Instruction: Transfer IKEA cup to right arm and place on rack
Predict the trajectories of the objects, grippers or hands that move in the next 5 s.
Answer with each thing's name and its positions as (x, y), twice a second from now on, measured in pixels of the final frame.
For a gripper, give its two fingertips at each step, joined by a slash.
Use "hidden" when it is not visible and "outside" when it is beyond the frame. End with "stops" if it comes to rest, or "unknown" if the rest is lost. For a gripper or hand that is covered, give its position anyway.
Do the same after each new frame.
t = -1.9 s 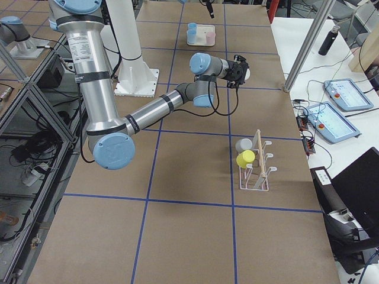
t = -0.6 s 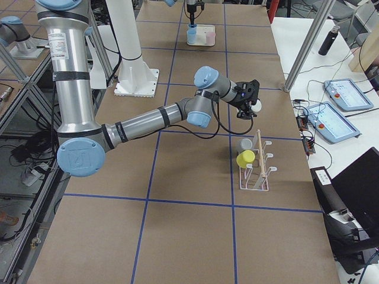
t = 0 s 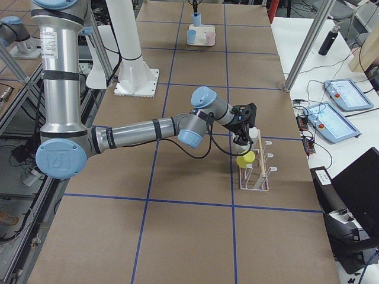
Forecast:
white cup: (252, 134) (252, 147) (256, 153) (259, 159) (255, 164) (250, 169) (246, 173) stops
light blue cup: (196, 20) (201, 12) (205, 10) (209, 7) (211, 7) (212, 7) (214, 8) (221, 15) (227, 21) (233, 26) (232, 25)
robot's left gripper: (196, 18)/(196, 18) (202, 8)/(202, 8) (208, 5)/(208, 5) (209, 5)/(209, 5) (209, 5)/(209, 5) (211, 5)/(211, 5) (214, 5)/(214, 5) (218, 10)/(218, 10) (223, 24)/(223, 23) (229, 31)/(229, 30) (231, 30)/(231, 29)
robot's right gripper: (254, 127)/(252, 140) (252, 149)/(250, 162) (256, 156)/(255, 170) (263, 156)/(262, 169) (259, 158)/(258, 171) (258, 159)/(257, 172) (259, 153)/(258, 171) (260, 137)/(259, 155) (247, 95)/(243, 114) (237, 52)/(230, 69) (228, 30)/(218, 45)

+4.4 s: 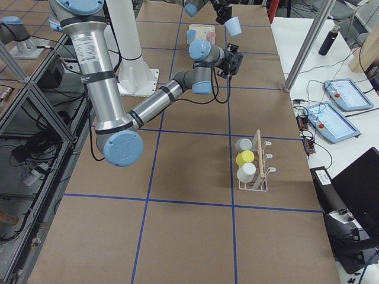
light blue cup: (233, 27) (232, 25) (231, 23) (228, 23) (223, 24) (221, 25) (222, 28) (238, 50) (253, 72) (265, 97) (276, 122)
robot's left gripper: (229, 30)/(229, 30) (231, 30)/(231, 30) (229, 27)/(229, 27) (221, 29)/(222, 29) (215, 30)/(215, 30) (213, 31)/(213, 30) (211, 31)/(216, 26) (217, 34)/(223, 24) (224, 36)/(227, 33) (224, 29)/(226, 31) (223, 27)/(225, 30)
robot's right gripper: (238, 56)/(231, 73) (229, 31)/(219, 47) (223, 23)/(213, 37) (225, 21)/(215, 34) (226, 21)/(216, 35) (225, 23)/(218, 33) (227, 24)/(220, 33) (240, 42)/(235, 54) (262, 72)/(260, 84) (279, 99)/(277, 110) (284, 120)/(283, 131)

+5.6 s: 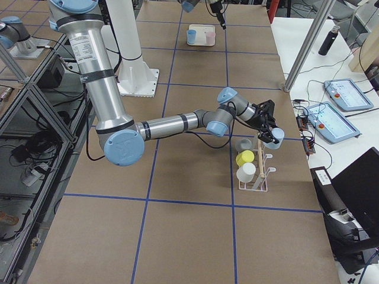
light blue cup: (274, 138) (270, 143) (266, 147) stops
pink cup: (210, 38) (210, 38) (210, 38) (210, 38) (210, 38) (211, 36) (212, 34) (216, 31) (220, 28) (223, 25) (219, 26)
robot's left gripper: (223, 27)/(225, 30) (223, 26)/(224, 29) (218, 23)/(220, 27) (209, 21)/(209, 27) (210, 29)/(210, 34) (210, 35)/(210, 37) (212, 32)/(212, 32) (223, 31)/(223, 31) (224, 33)/(224, 33) (220, 32)/(220, 31) (213, 34)/(213, 34)
robot's right gripper: (279, 132)/(278, 142) (276, 134)/(274, 145) (273, 129)/(271, 144) (266, 119)/(265, 135) (257, 114)/(256, 130) (255, 112)/(254, 129) (250, 103)/(248, 120) (238, 79)/(233, 96) (229, 43)/(220, 58) (221, 31)/(211, 44) (220, 26)/(210, 39)

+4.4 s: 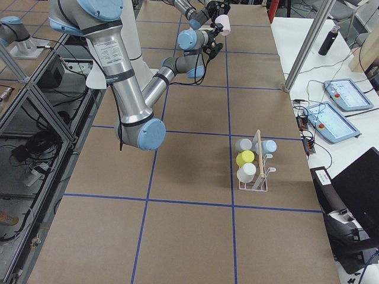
pink cup: (223, 25) (220, 26) (216, 27) (212, 28) (215, 28) (226, 43) (238, 62) (245, 70) (255, 87) (264, 108) (274, 129)
robot's left gripper: (220, 32)/(220, 31) (214, 34)/(214, 33) (210, 36)/(210, 35) (208, 36)/(209, 35) (210, 36)/(214, 28) (215, 31)/(218, 24) (211, 26)/(212, 26) (200, 24)/(203, 27) (191, 26)/(193, 31) (190, 29)/(192, 33) (191, 34)/(191, 34)
robot's right gripper: (222, 31)/(212, 45) (220, 27)/(210, 39) (221, 26)/(211, 38) (220, 27)/(211, 38) (221, 25)/(213, 35) (228, 40)/(223, 52) (241, 58)/(238, 71) (249, 65)/(246, 78) (257, 75)/(256, 87) (270, 97)/(269, 109) (283, 123)/(281, 135)

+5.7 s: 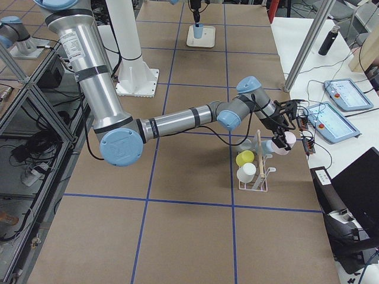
pink cup: (284, 143) (280, 147) (276, 151) (272, 154) (272, 155) (269, 158) (266, 160) stops
light blue cup: (198, 31) (198, 31) (199, 30) (199, 30) (199, 29) (203, 29) (206, 28) (215, 25) (226, 22) (228, 20) (230, 19)
robot's left gripper: (197, 28)/(197, 28) (198, 27)/(198, 27) (198, 27)/(198, 27) (199, 26)/(199, 26) (199, 26)/(199, 26) (198, 24)/(198, 25) (202, 24)/(202, 24) (211, 25)/(211, 25) (222, 24)/(222, 23) (225, 27)/(226, 27) (225, 25)/(225, 24)
robot's right gripper: (289, 137)/(288, 148) (286, 145)/(285, 156) (279, 150)/(278, 161) (278, 149)/(277, 159) (278, 151)/(277, 162) (278, 153)/(277, 164) (280, 138)/(278, 153) (267, 99)/(263, 115) (242, 58)/(236, 75) (234, 26)/(226, 43) (235, 20)/(225, 35)

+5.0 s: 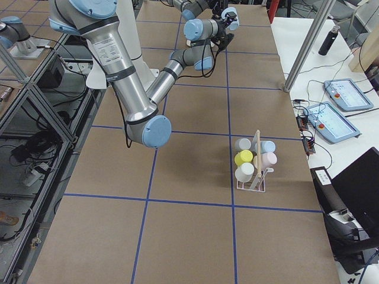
light blue cup: (230, 19) (228, 19) (225, 19) (223, 19) (224, 21) (231, 40) (237, 58) (248, 84) (269, 123) (281, 151) (277, 159)
robot's left gripper: (225, 25)/(225, 24) (224, 23)/(224, 23) (222, 23)/(222, 22) (219, 25)/(219, 24) (218, 25)/(219, 24) (217, 27)/(220, 23) (215, 33)/(223, 21) (223, 37)/(226, 32) (230, 25)/(232, 26) (234, 13)/(233, 19) (233, 10)/(233, 17)
robot's right gripper: (235, 20)/(225, 35) (236, 18)/(225, 32) (237, 18)/(225, 31) (236, 18)/(225, 31) (234, 19)/(224, 31) (232, 19)/(225, 28) (239, 36)/(233, 47) (254, 79)/(252, 92) (276, 115)/(276, 127) (294, 146)/(293, 158) (292, 157)/(290, 169)

